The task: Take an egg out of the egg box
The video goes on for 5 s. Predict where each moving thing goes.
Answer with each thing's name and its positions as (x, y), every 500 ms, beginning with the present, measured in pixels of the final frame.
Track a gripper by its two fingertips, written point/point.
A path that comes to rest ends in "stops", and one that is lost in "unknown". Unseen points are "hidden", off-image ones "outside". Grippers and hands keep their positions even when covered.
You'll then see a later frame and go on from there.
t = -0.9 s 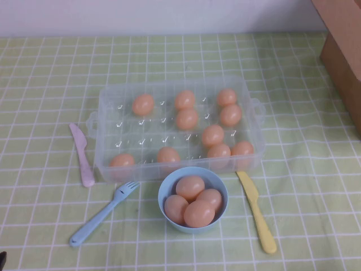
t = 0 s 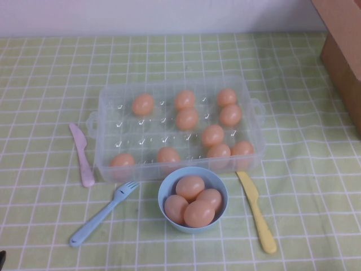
brown egg: (187, 119) (187, 119) (187, 119) (187, 119) (187, 119) (187, 119) (187, 119) (187, 119) hidden hidden (201, 183)
robot's left gripper: outside outside (8, 219)/(8, 219) (39, 176)/(39, 176) (119, 135)/(119, 135) (159, 98)/(176, 110) (177, 104)/(197, 118) (175, 110)/(189, 118) (183, 96)/(196, 105) (191, 183)/(205, 195) (196, 179)/(215, 196)

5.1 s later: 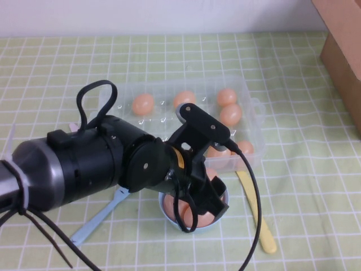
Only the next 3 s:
robot's left gripper: (196, 178)/(217, 195) (194, 160)/(207, 170) (160, 119)/(160, 119) (152, 195)/(152, 195) (93, 213)/(93, 213) outside outside

